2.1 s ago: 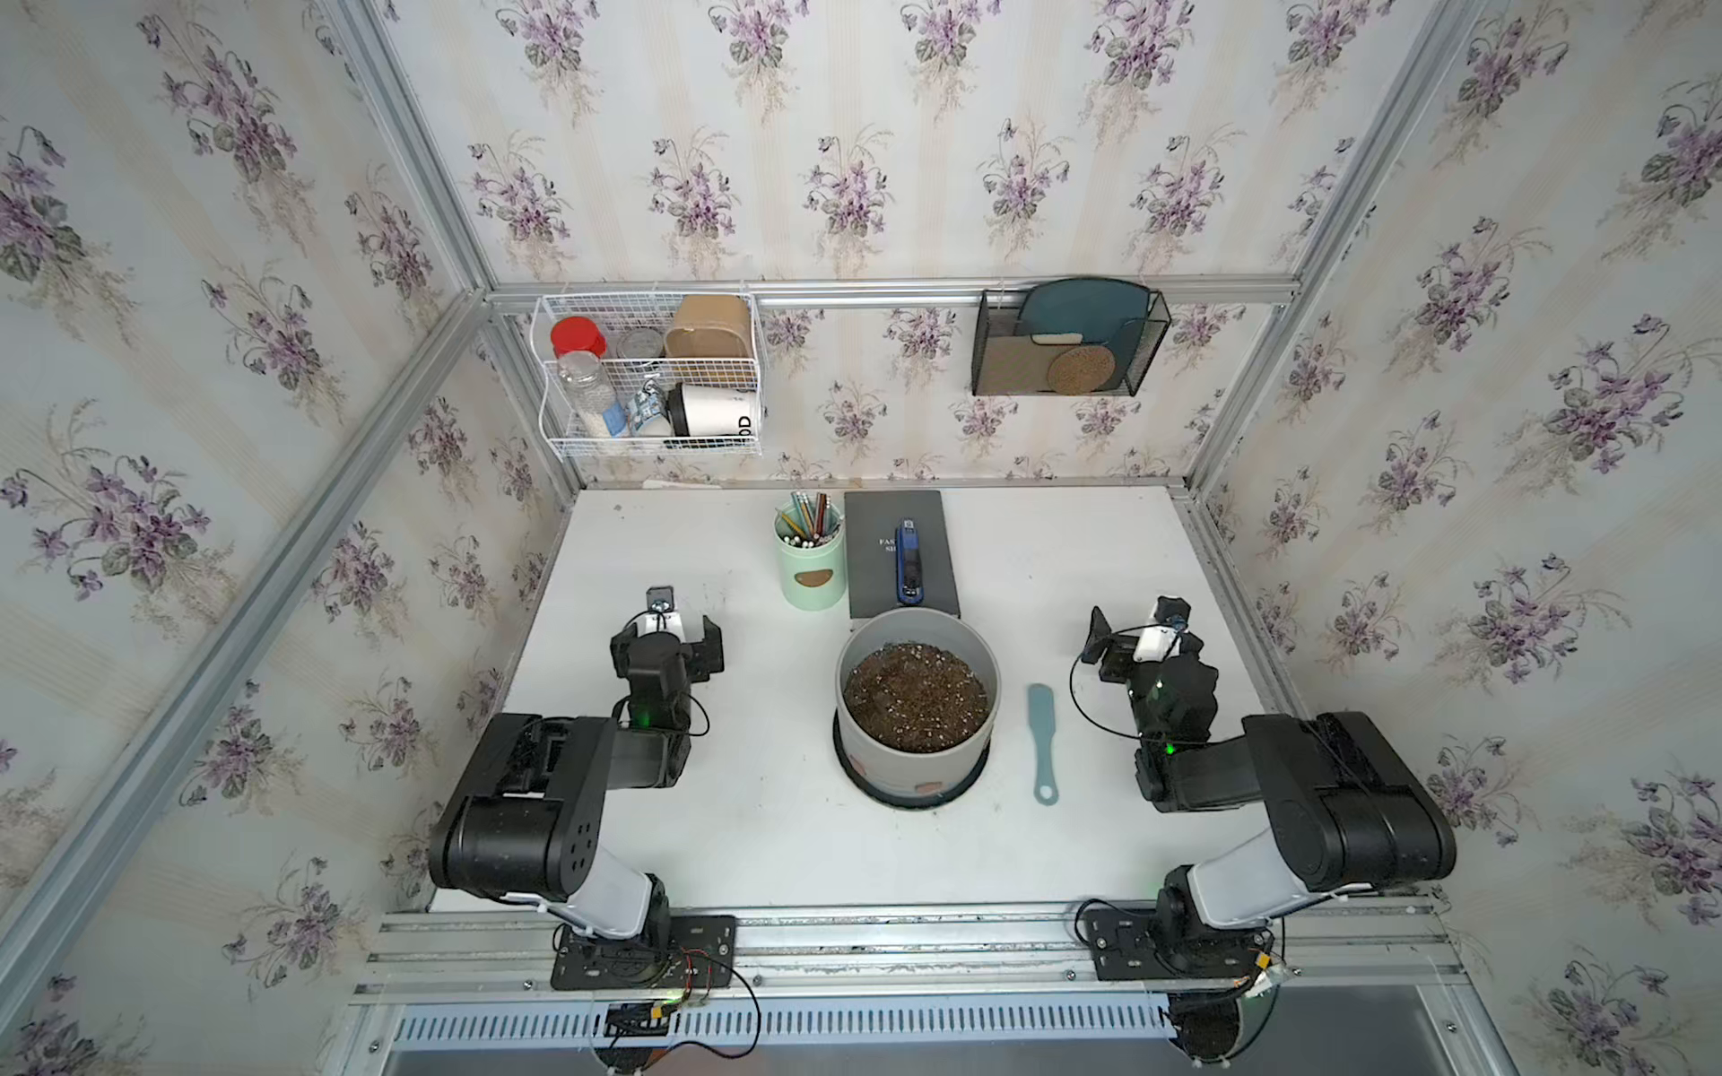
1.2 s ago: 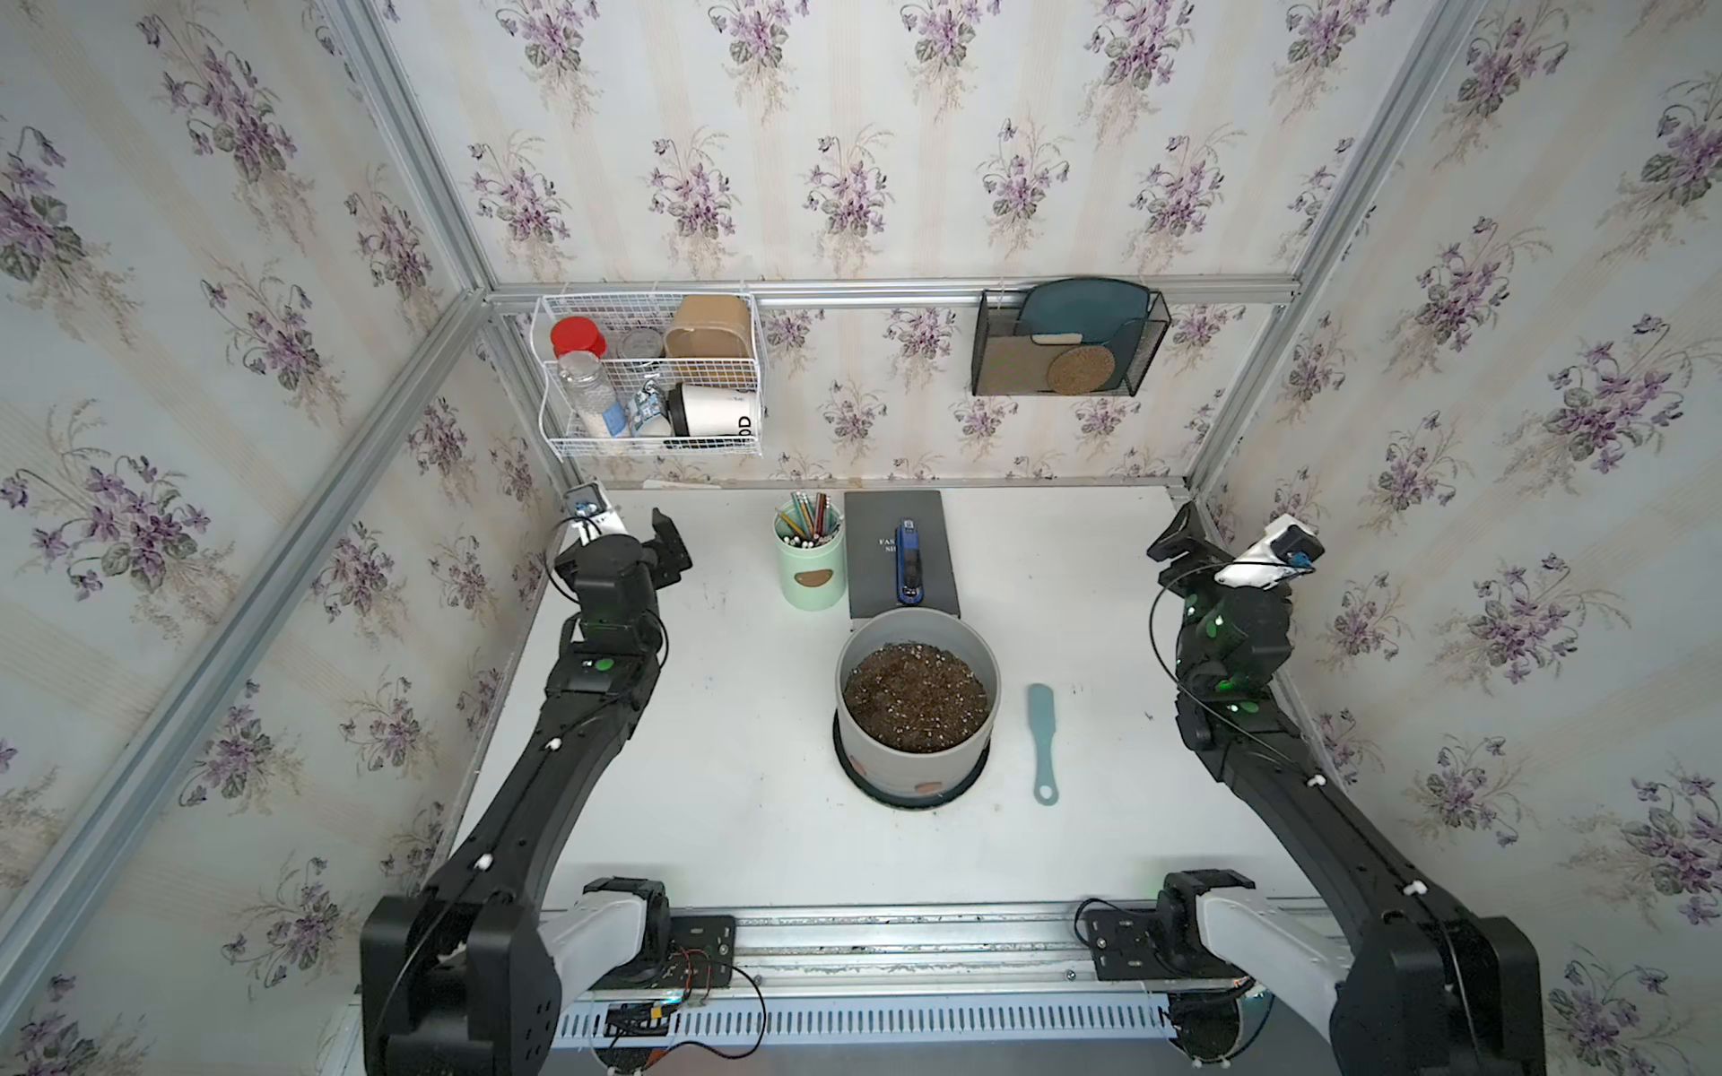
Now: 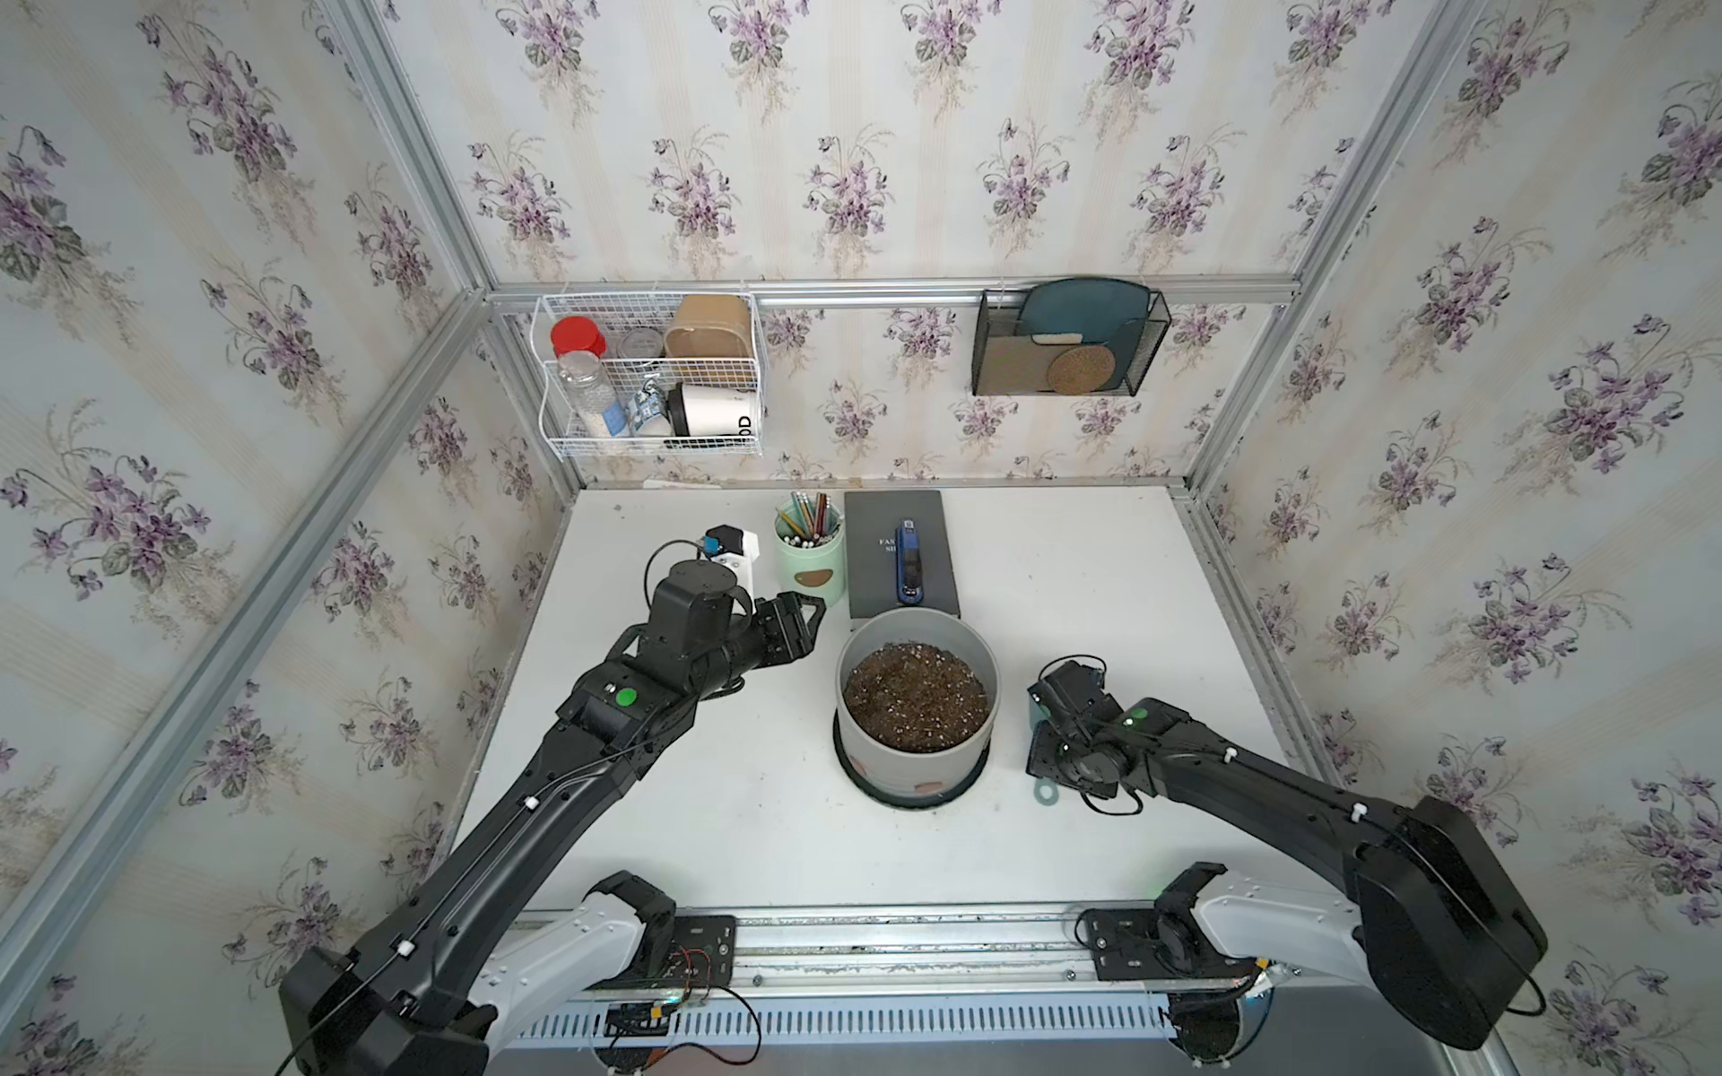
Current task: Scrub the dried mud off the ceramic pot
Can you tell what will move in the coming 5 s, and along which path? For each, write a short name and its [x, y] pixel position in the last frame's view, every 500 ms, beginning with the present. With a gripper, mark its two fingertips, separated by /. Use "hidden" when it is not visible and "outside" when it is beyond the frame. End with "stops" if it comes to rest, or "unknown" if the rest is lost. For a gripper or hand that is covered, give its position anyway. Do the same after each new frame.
light blue scrub brush: [1041, 737] [1041, 737] [1035, 654] [919, 568] [892, 579] [881, 572] [864, 579] [872, 578] [997, 591] [1063, 679] [1047, 728]
robot's left gripper: [784, 614]/[823, 605] [790, 620]/[826, 612] [806, 601]/[850, 594] [892, 557]/[903, 553] [911, 541]/[912, 539] [877, 519]/[888, 513] [857, 544]/[870, 533] [855, 549]/[868, 537] [814, 592]/[855, 588] [846, 620]/[879, 625] [860, 636]/[874, 638]
robot's right gripper: [1034, 757]/[1073, 770] [1045, 765]/[1054, 768] [1027, 678]/[1038, 681] [912, 603]/[914, 602] [893, 618]/[893, 617] [869, 605]/[888, 597] [868, 605]/[896, 598] [874, 618]/[877, 617] [1044, 612]/[1048, 613] [1066, 727]/[1070, 728] [1044, 767]/[1048, 767]

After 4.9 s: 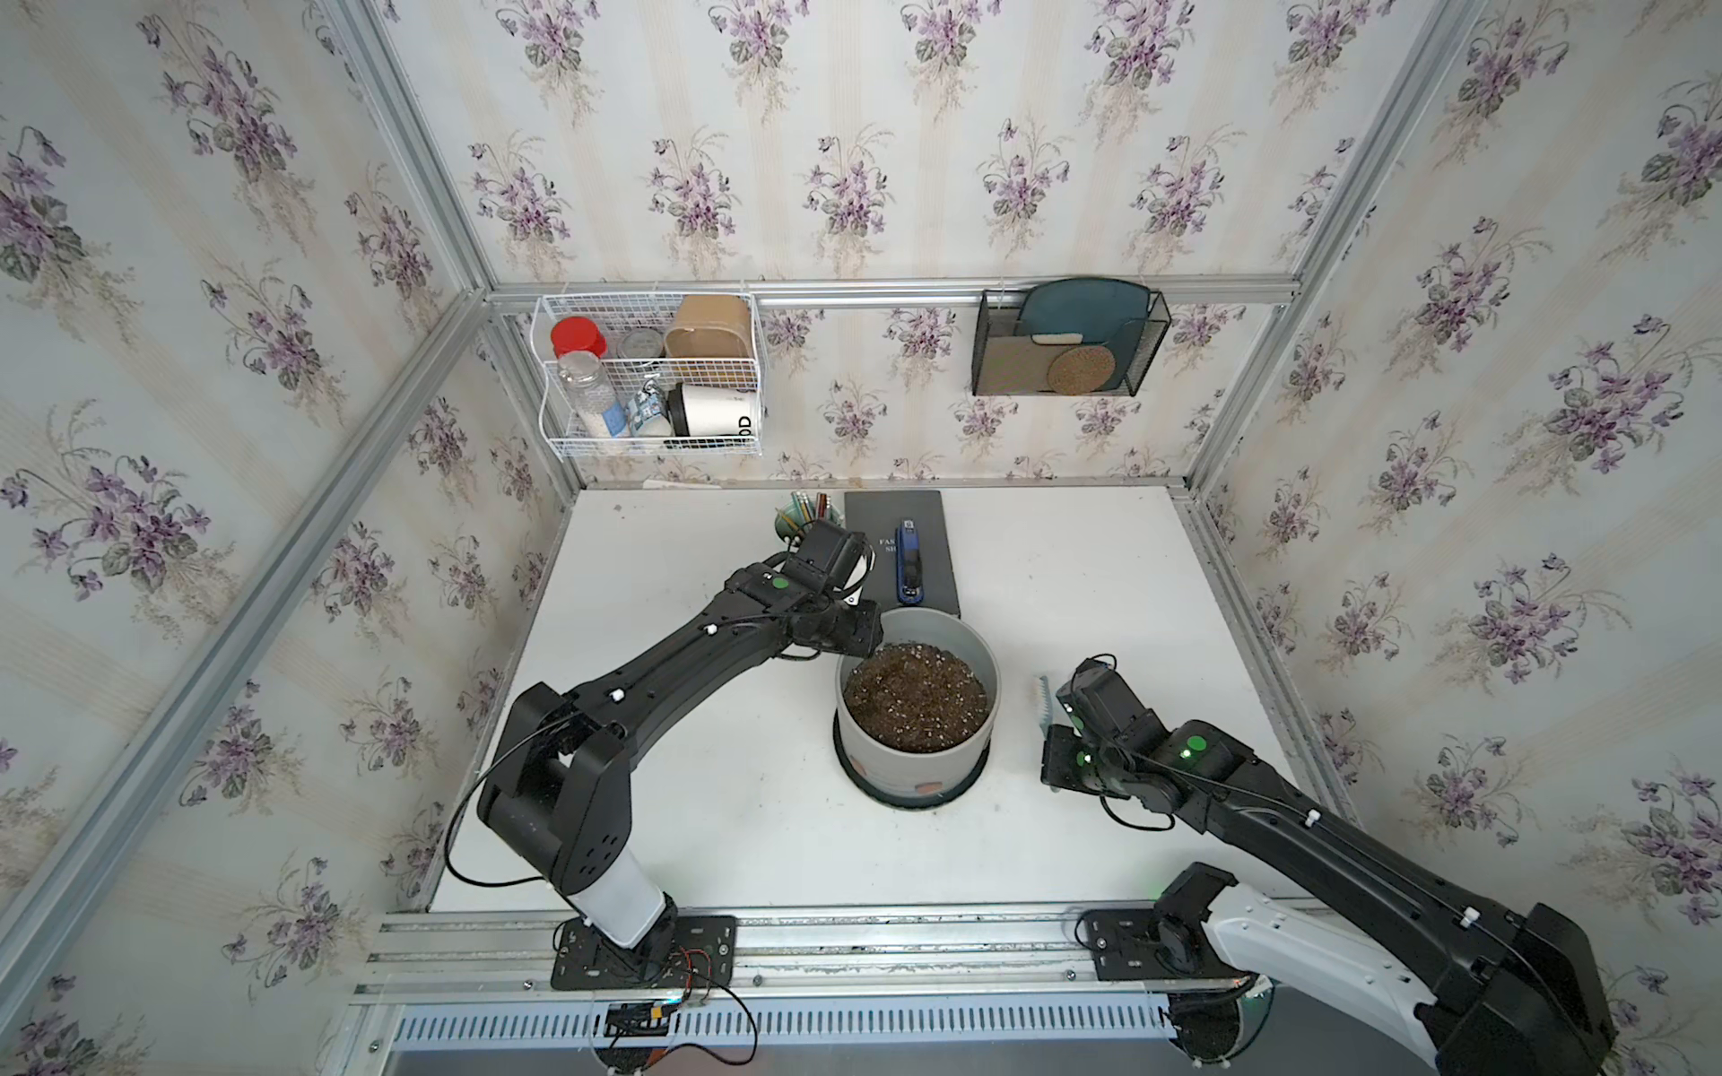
light blue scrub brush: [1049, 726] [1039, 733] [1023, 722] [1007, 720] [1008, 712] [1029, 700] [1027, 702] [1014, 709] [1040, 702] [1059, 702] [1058, 715]
dark round saucer: [909, 742] [914, 708] stops
oval mud piece: [928, 785] [952, 743] stops
robot's right gripper: [1048, 757]/[1051, 758] [1040, 770]/[1043, 771] [1025, 752]/[1029, 752] [1005, 750]/[1008, 750] [1004, 742]/[1007, 743] [1025, 729]/[1028, 730] [1021, 747]/[1025, 748] [1010, 741]/[1013, 741] [1037, 731]/[1040, 732] [1059, 729]/[1063, 730] [1057, 743]/[1061, 744]

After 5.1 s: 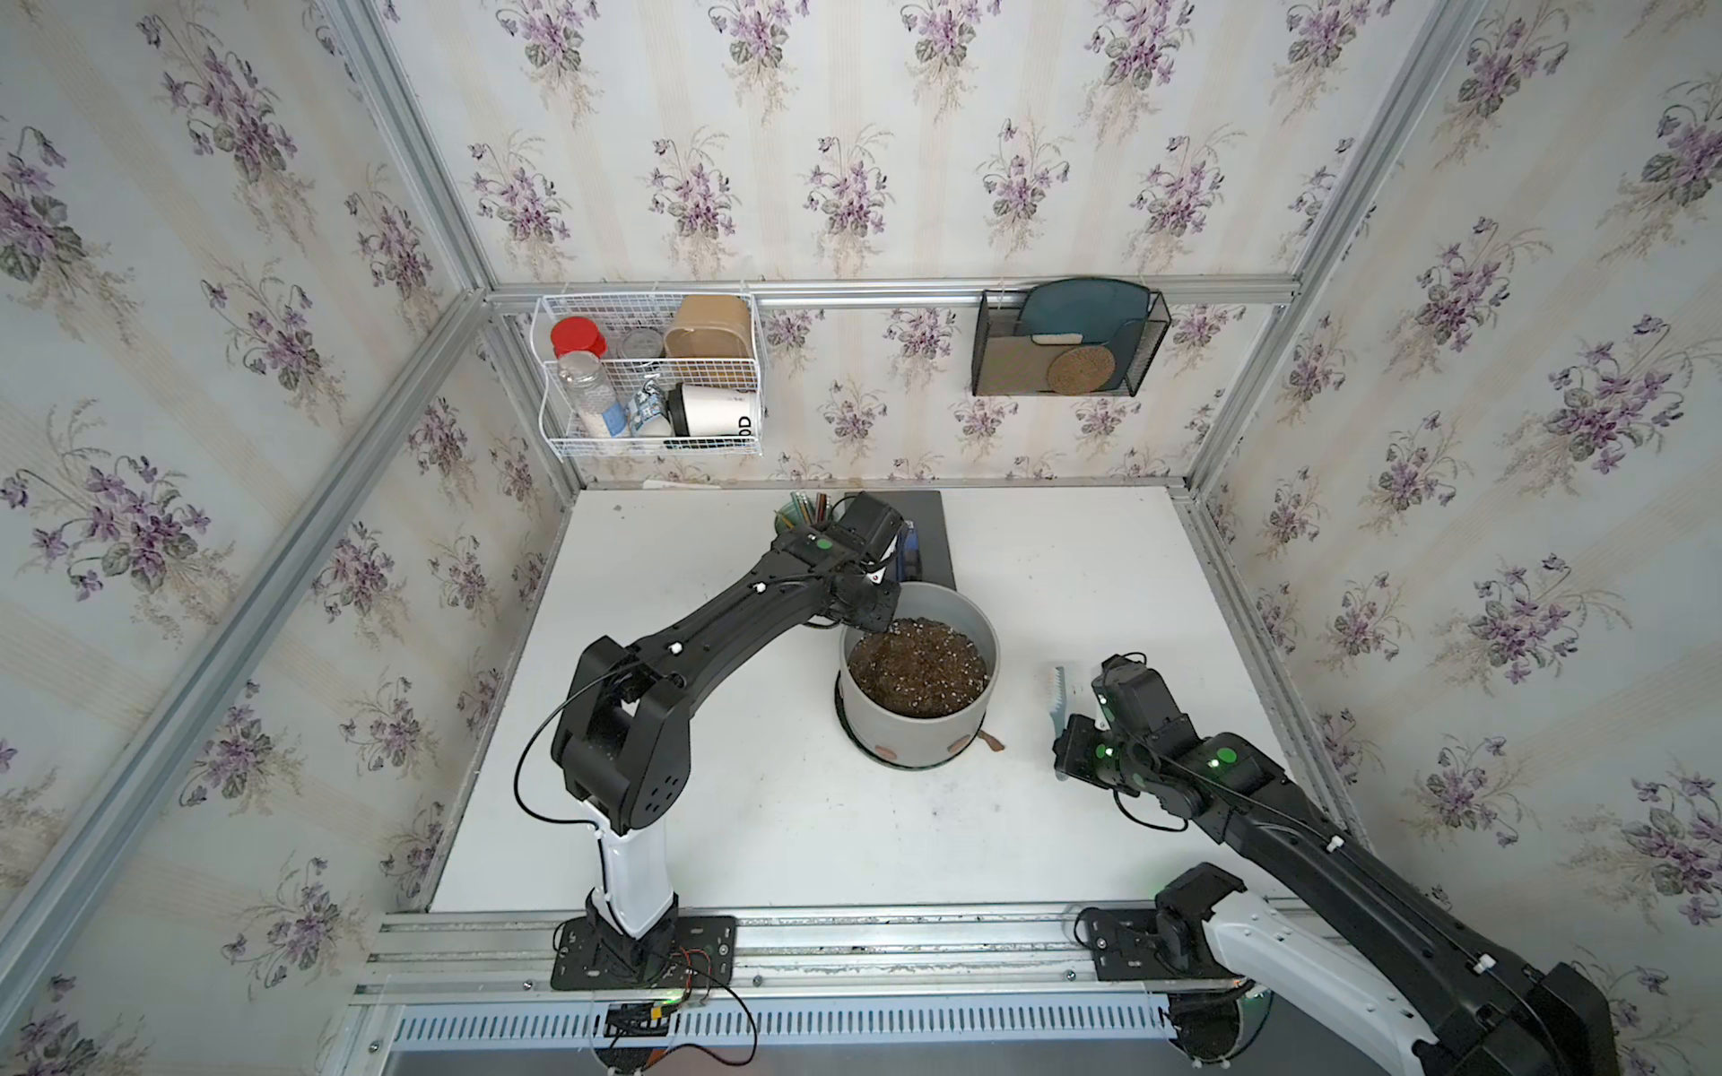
light blue scrub brush: [1057, 718] [1051, 717] [1024, 727] [1018, 728] [1007, 719] [1003, 705] [1001, 697] [1008, 708] [1010, 711] [1012, 700] [1009, 722]
oval mud piece: [958, 737] [972, 721] [958, 721] [960, 717] [973, 688] hidden hidden hidden hidden hidden hidden
robot's left gripper: [863, 610]/[879, 614] [849, 626]/[856, 627] [822, 638]/[846, 641] [838, 609]/[853, 614] stops
robot's right gripper: [1056, 745]/[1060, 747] [1052, 745]/[1055, 746] [1019, 762]/[1022, 763] [1017, 762]/[1021, 763] [1007, 751]/[1010, 752] [995, 747]/[998, 748] [999, 727]/[1002, 727] [1018, 726]/[1021, 727] [1000, 744]/[1002, 744] [1010, 730]/[1013, 731] [1012, 752]/[1014, 753]

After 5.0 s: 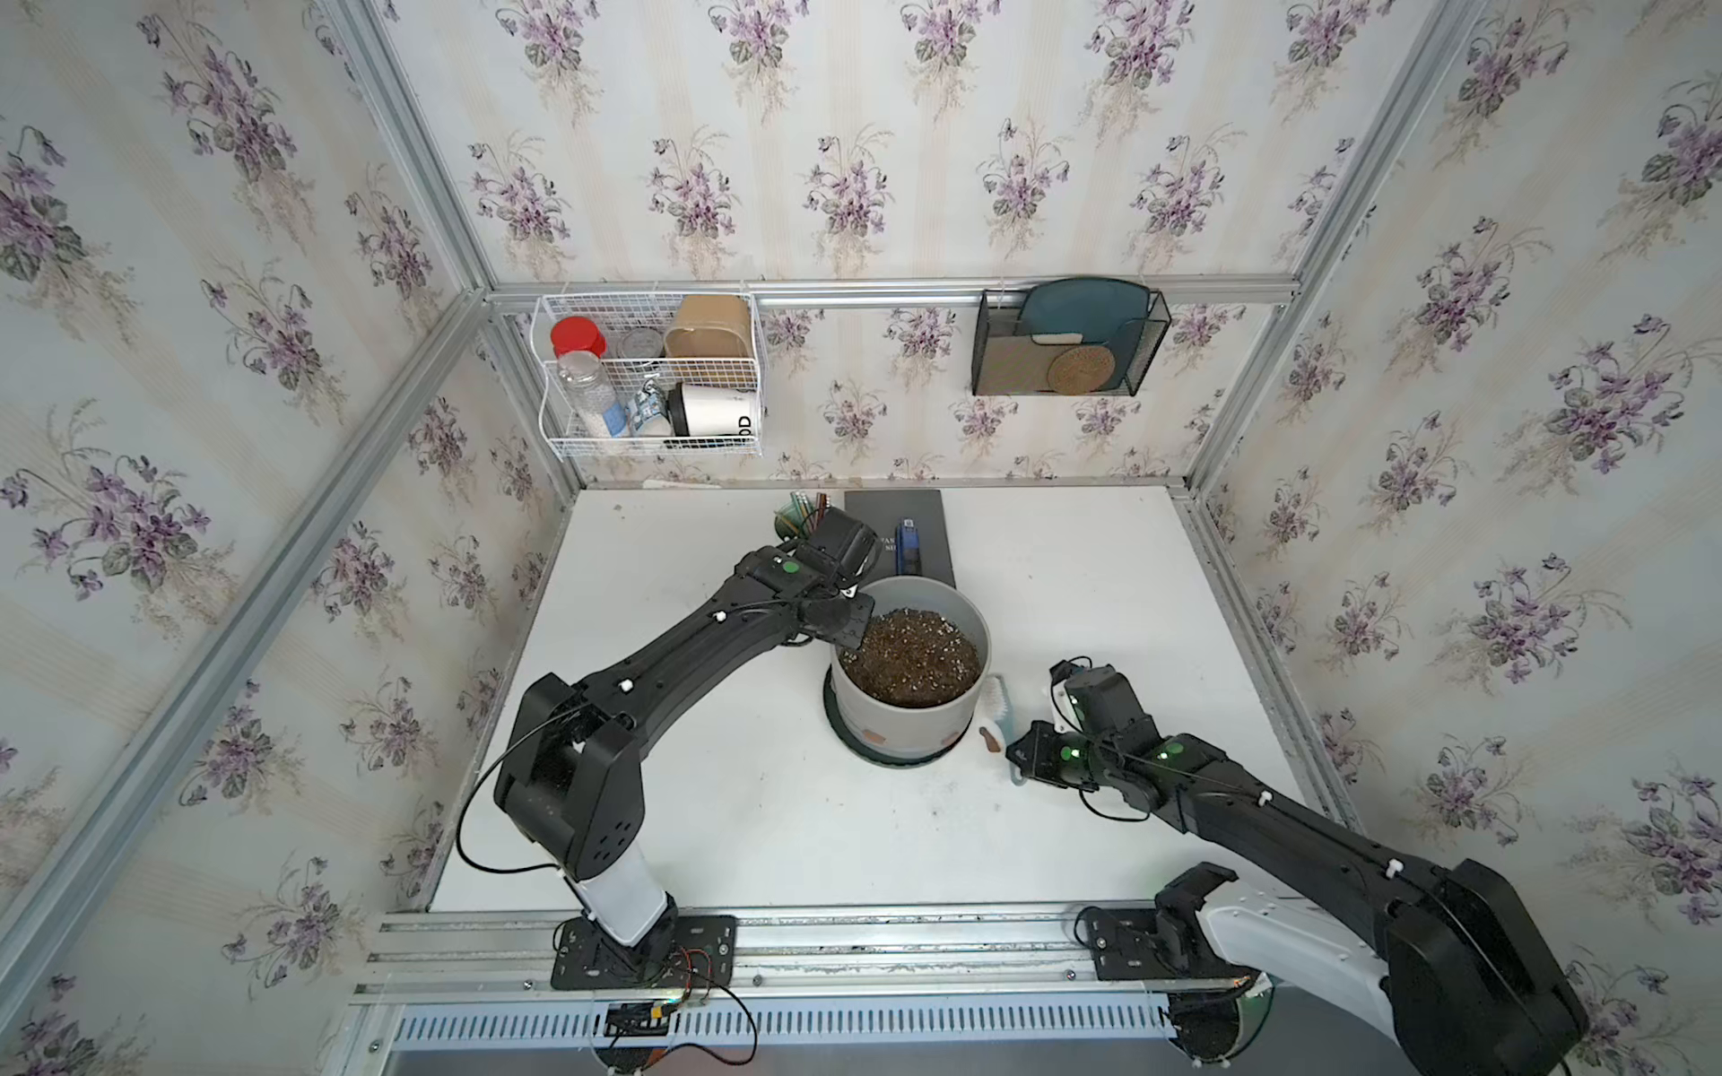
light blue scrub brush: [1009, 724] [995, 718] [1012, 699] [1045, 706] [1060, 706] [1030, 694] [1020, 689] [1021, 701] [1014, 714] stops
oval mud piece: hidden hidden [990, 670] [1023, 684] [1028, 690] hidden [1028, 691] [1028, 691] [1028, 691] [1028, 691] hidden
robot's right gripper: [1009, 753]/[1012, 753] [994, 746]/[996, 746] [1009, 731]/[1011, 732] [1049, 725]/[1052, 726] [1070, 736]/[1074, 737] [1035, 710]/[1038, 710] [1021, 726]/[1024, 726] [1023, 735]/[1026, 736] [1016, 750]/[1020, 751] stops

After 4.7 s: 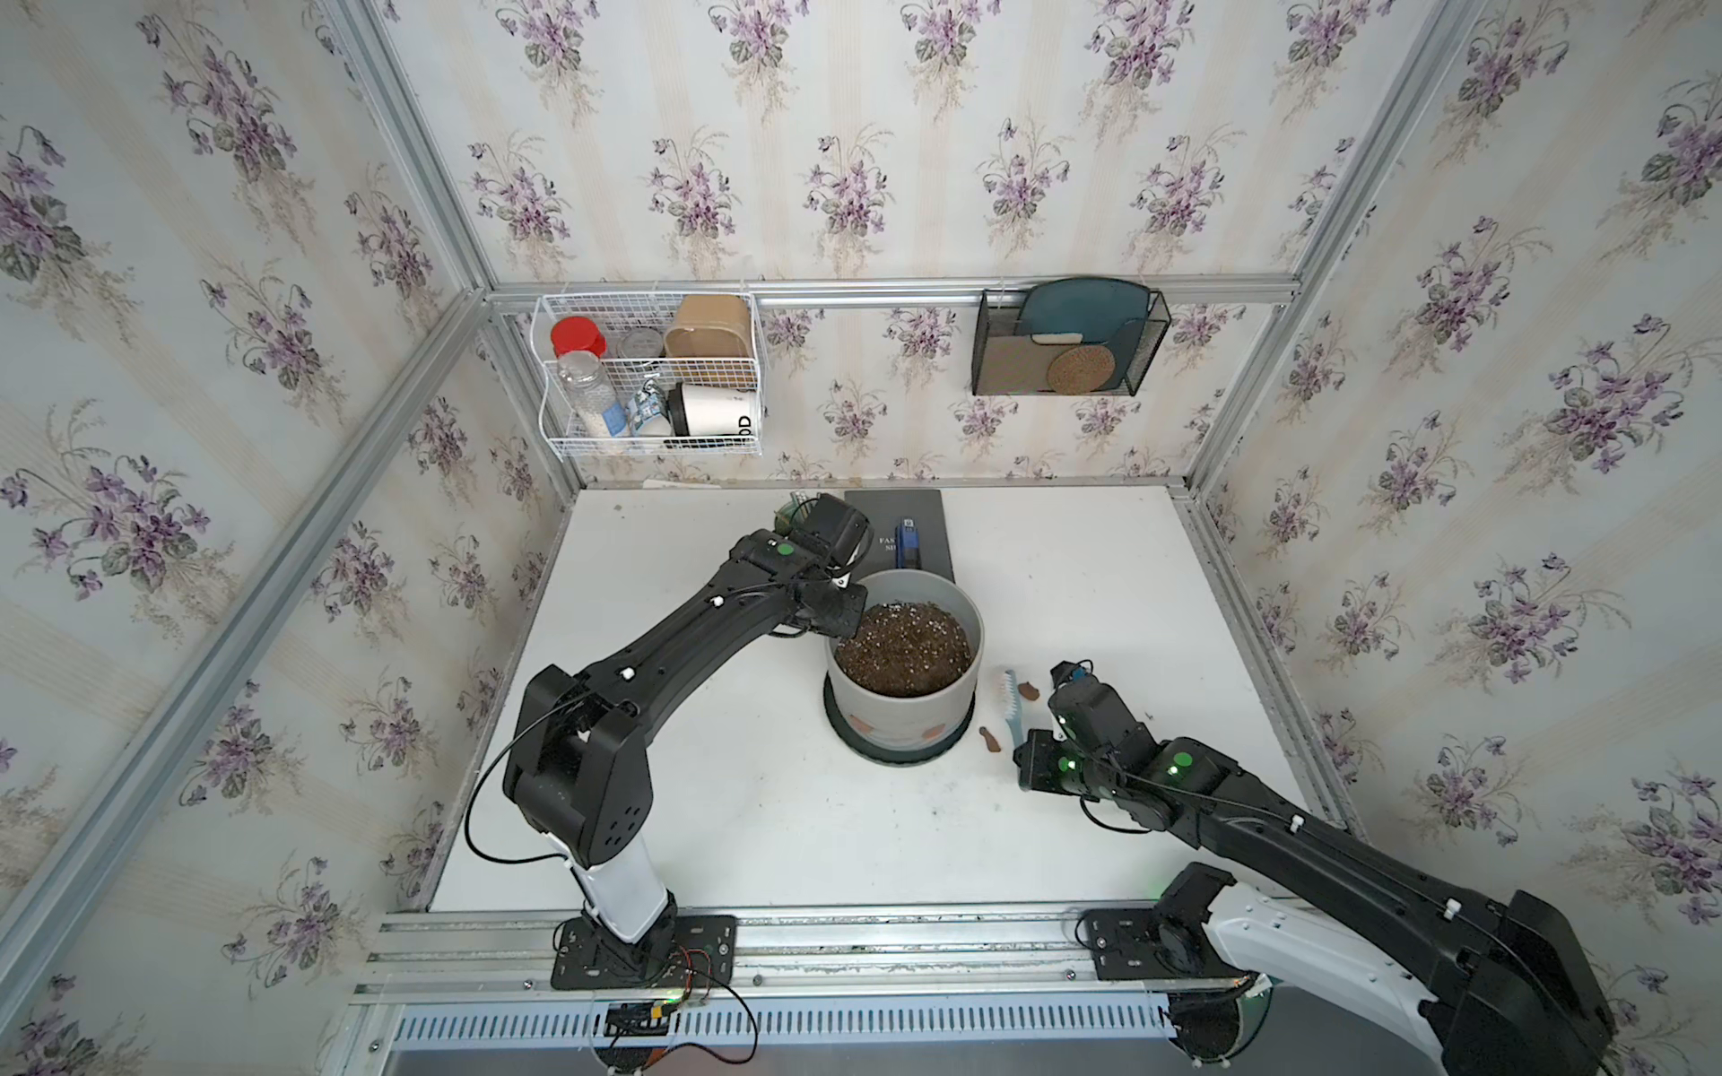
robot's right gripper: [1015, 756]/[1019, 757] [997, 752]/[1000, 753] [986, 750]/[989, 750] [993, 729]/[996, 729] [998, 748]/[1001, 748] [984, 743]/[987, 743] [1014, 737]/[1017, 738] [1023, 730]/[1026, 730] [1021, 738]/[1024, 739] stops

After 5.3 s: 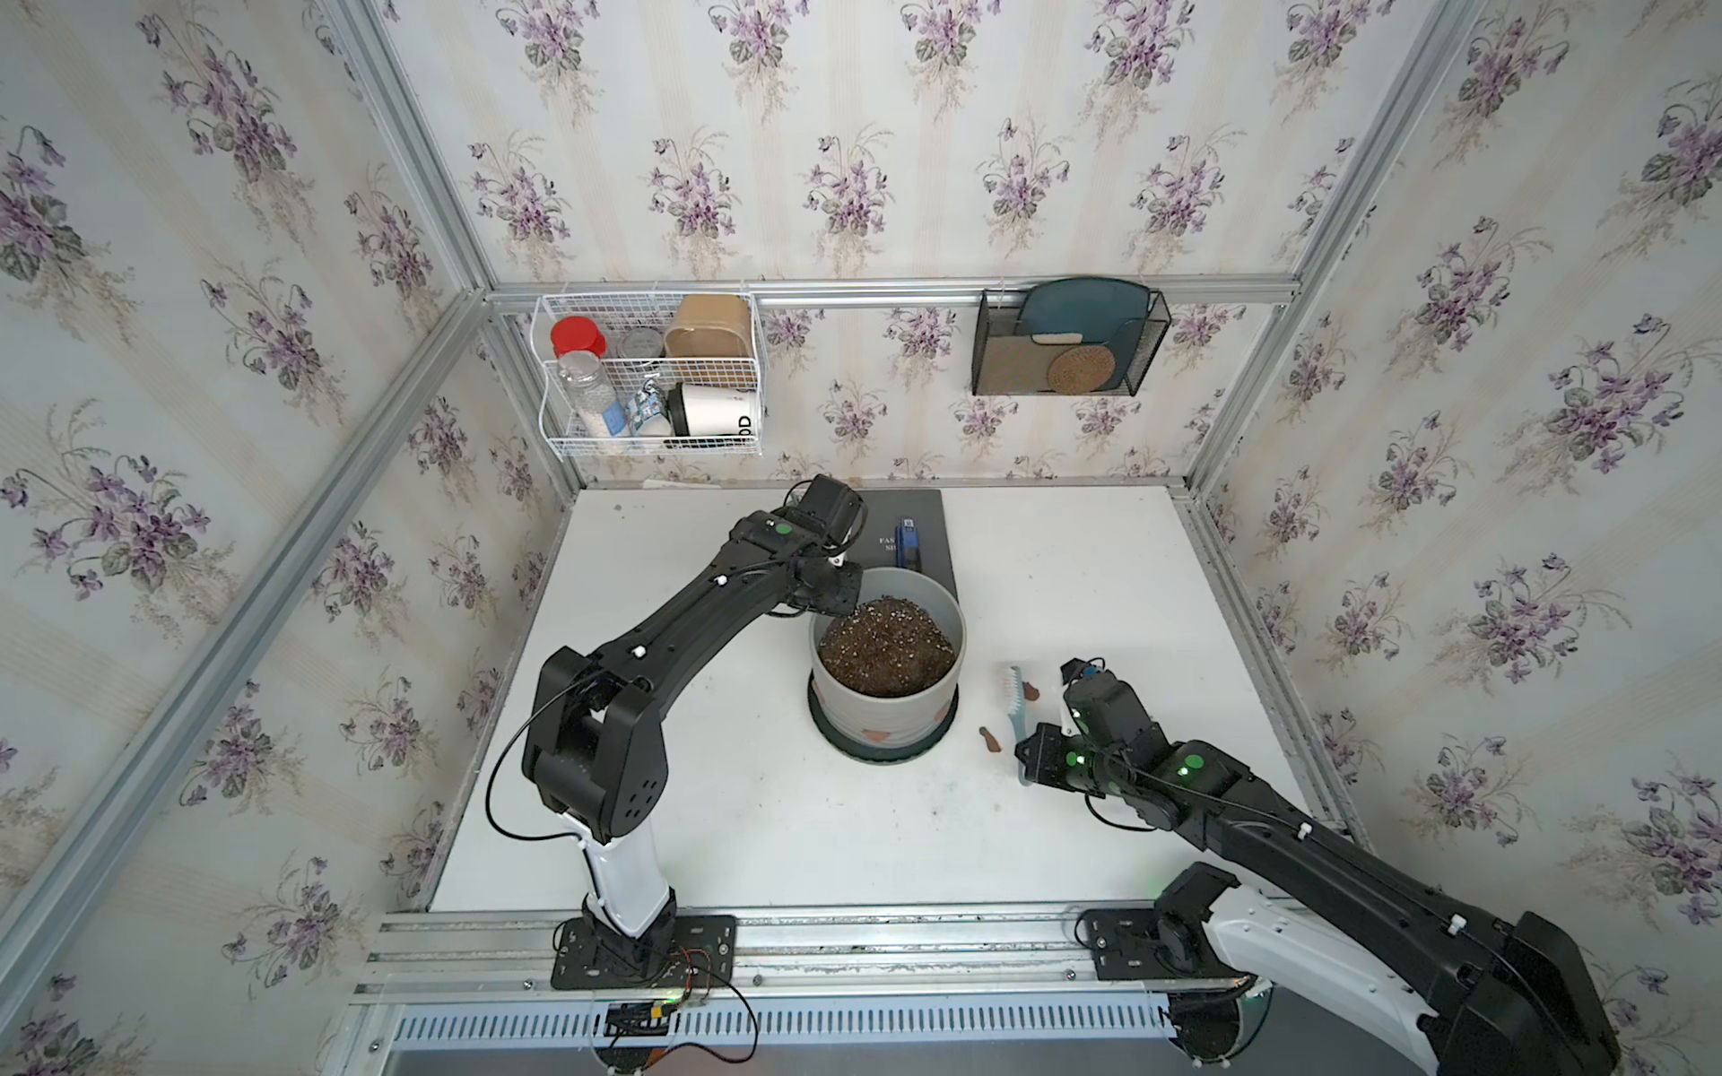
light blue scrub brush: [1017, 718] [1009, 721] [1014, 728] [1014, 721] [997, 715] [987, 707] [995, 698] [987, 712] [985, 705] [1006, 705] [1025, 705]
robot's right gripper: [1018, 750]/[1021, 751] [1009, 752]/[1012, 753] [1013, 761]/[1016, 762] [1012, 752]/[1015, 753] [989, 745]/[992, 746] [984, 740]/[987, 741] [995, 726]/[998, 726] [985, 745]/[988, 745] [980, 736]/[983, 737] [1010, 737]/[1013, 738] [1025, 735]/[1029, 736]

